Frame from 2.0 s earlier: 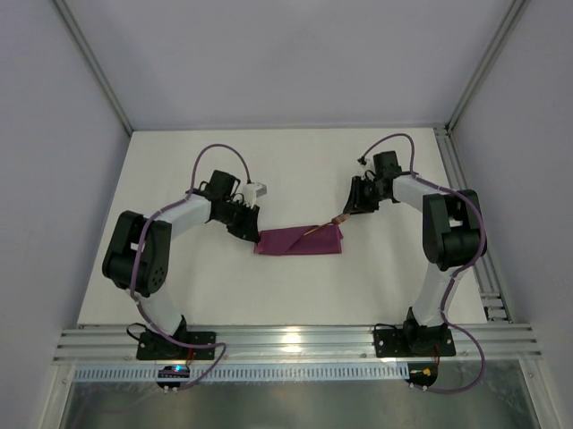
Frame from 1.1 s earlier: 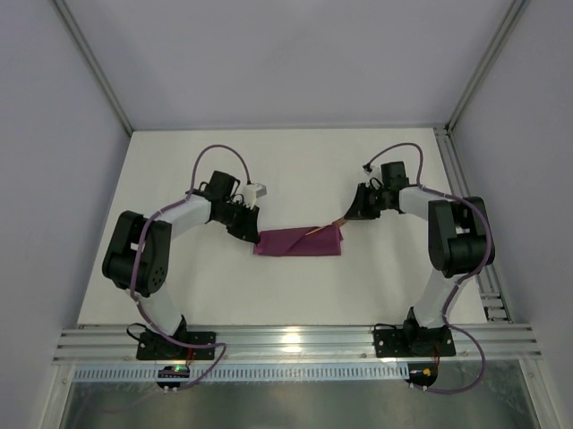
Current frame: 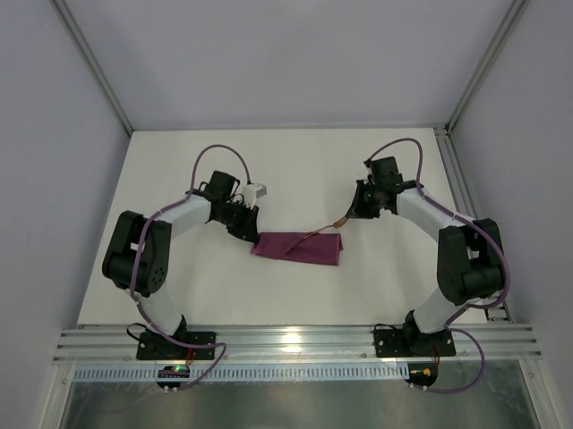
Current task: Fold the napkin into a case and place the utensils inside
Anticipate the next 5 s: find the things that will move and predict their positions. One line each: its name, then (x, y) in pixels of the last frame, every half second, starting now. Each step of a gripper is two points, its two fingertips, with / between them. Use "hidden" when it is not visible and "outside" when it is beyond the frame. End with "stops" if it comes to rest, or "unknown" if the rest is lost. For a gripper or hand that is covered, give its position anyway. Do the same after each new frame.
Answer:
purple folded napkin: (297, 248) (296, 256) (295, 258) (295, 257) (296, 257) (296, 256) (294, 256) (292, 256) stops
copper fork: (322, 229) (325, 244) (326, 248) (326, 252) (326, 256) (312, 253) (304, 249) (299, 249) stops
robot's left gripper: (258, 240)/(259, 241) (258, 241)/(259, 241) (255, 238)/(261, 241) (256, 240)/(261, 243) (260, 247)/(261, 247) (260, 247)/(261, 248) (261, 247)/(262, 248) (261, 247)/(262, 248) (251, 242)/(255, 245) (248, 242)/(252, 245) (248, 252)/(249, 253)
robot's right gripper: (348, 216)/(348, 216) (352, 242)/(352, 242) (356, 240)/(356, 240) (359, 250)/(359, 250) (359, 257)/(359, 257) (345, 252)/(345, 252) (337, 249)/(337, 249) (331, 246)/(331, 246) (325, 245)/(332, 250) (339, 246)/(347, 248) (336, 255)/(336, 255)

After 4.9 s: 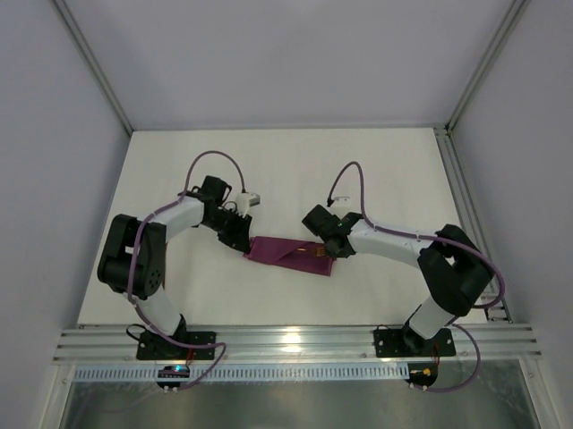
copper knife: (165, 259) (165, 259) (165, 259) (165, 259) (164, 260) (163, 257) (175, 245) (242, 249) (302, 265) (323, 264) (321, 261)
robot's left gripper: (248, 250)/(250, 251) (248, 254)/(249, 255) (231, 239)/(239, 244) (157, 239)/(172, 244) (158, 266)/(170, 268) (160, 267)/(160, 267) (173, 252)/(173, 252) (237, 250)/(237, 250) (302, 272)/(302, 272) (318, 266)/(318, 266) (315, 261)/(315, 261)
robot's right gripper: (340, 251)/(340, 251) (330, 253)/(330, 253) (337, 252)/(339, 252) (341, 247)/(347, 246) (341, 242)/(349, 241) (346, 236)/(353, 235) (316, 215)/(324, 212) (311, 214)/(320, 213) (365, 222)/(376, 225) (374, 228)/(385, 231) (374, 235)/(386, 238)

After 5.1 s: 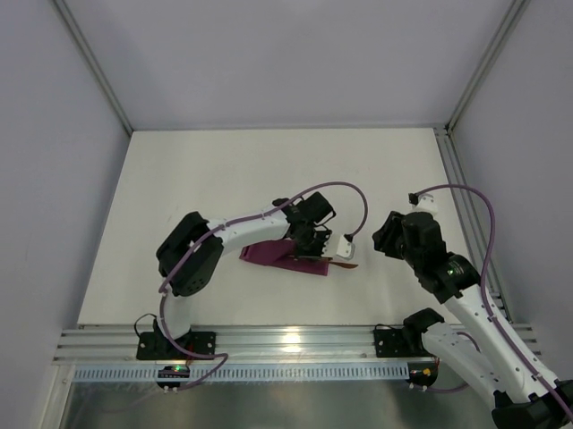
purple folded napkin: (286, 256) (286, 256) (284, 256) (281, 256) (280, 256) (280, 257) (279, 257) (275, 258) stops
copper knife: (321, 261) (307, 260) (303, 258) (299, 257) (298, 258) (298, 259) (296, 260) (288, 260) (283, 262) stops
robot's left gripper: (314, 261)/(314, 261) (301, 259)/(301, 259) (297, 257)/(297, 257) (293, 251)/(292, 257) (302, 259)/(300, 265) (313, 262)/(311, 269) (311, 265)/(311, 265) (302, 265)/(302, 265) (297, 267)/(297, 267) stops
robot's right gripper: (374, 235)/(386, 238) (374, 235)/(386, 238) (373, 236)/(385, 239) (370, 242)/(381, 245) (369, 245)/(380, 248) (370, 245)/(381, 248) (370, 245)/(382, 248) (362, 244)/(373, 247) (329, 251)/(338, 254) (316, 255)/(324, 258) (315, 259)/(315, 260)

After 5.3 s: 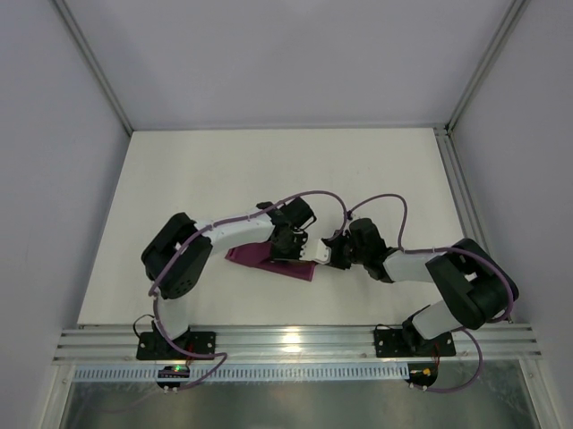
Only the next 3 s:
purple folded napkin: (271, 259) (271, 258) (270, 249) (264, 238) (260, 231) stops
copper fork: hidden hidden (277, 241) (269, 232) (263, 223) stops
copper knife: (280, 261) (272, 261) (269, 251) (263, 240) (258, 232) stops
robot's left gripper: (286, 261)/(286, 261) (285, 260)/(284, 265) (293, 246)/(292, 253) (233, 211)/(237, 218) (208, 226)/(212, 231) (195, 227)/(203, 233) (146, 245)/(174, 251)
robot's right gripper: (315, 259)/(315, 259) (315, 259)/(315, 259) (312, 244)/(312, 244) (298, 217)/(298, 217) (290, 207)/(290, 207) (298, 197)/(317, 202) (382, 172)/(412, 182)

